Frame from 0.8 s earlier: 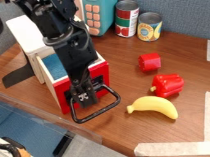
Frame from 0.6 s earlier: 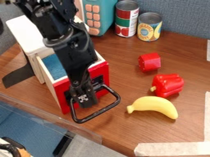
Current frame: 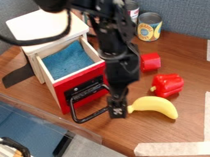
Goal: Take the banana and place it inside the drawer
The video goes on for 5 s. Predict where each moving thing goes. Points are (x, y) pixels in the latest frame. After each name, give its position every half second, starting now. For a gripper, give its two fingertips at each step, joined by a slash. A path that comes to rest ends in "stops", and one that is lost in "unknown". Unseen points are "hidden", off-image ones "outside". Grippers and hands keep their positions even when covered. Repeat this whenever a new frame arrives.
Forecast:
yellow toy banana: (153, 106) (153, 106) (153, 106) (153, 106) (153, 106) (153, 106) (154, 108) (154, 106) (147, 97) (122, 76) (95, 56)
black robot gripper: (118, 117)/(117, 102) (143, 123)/(143, 106) (161, 121)/(162, 103) (165, 118)/(166, 99) (166, 117)/(167, 98) (164, 120)/(164, 100) (162, 120)/(162, 102) (160, 114)/(161, 99) (153, 104)/(152, 89) (128, 81)/(124, 68) (102, 60)/(96, 48)

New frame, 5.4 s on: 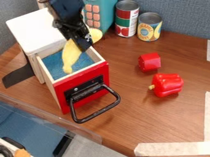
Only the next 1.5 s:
yellow toy banana: (79, 46) (73, 44) (67, 48) (66, 57)
black robot gripper: (86, 49)/(78, 39) (79, 48)/(71, 39) (74, 52)/(65, 43) (73, 57)/(59, 48)

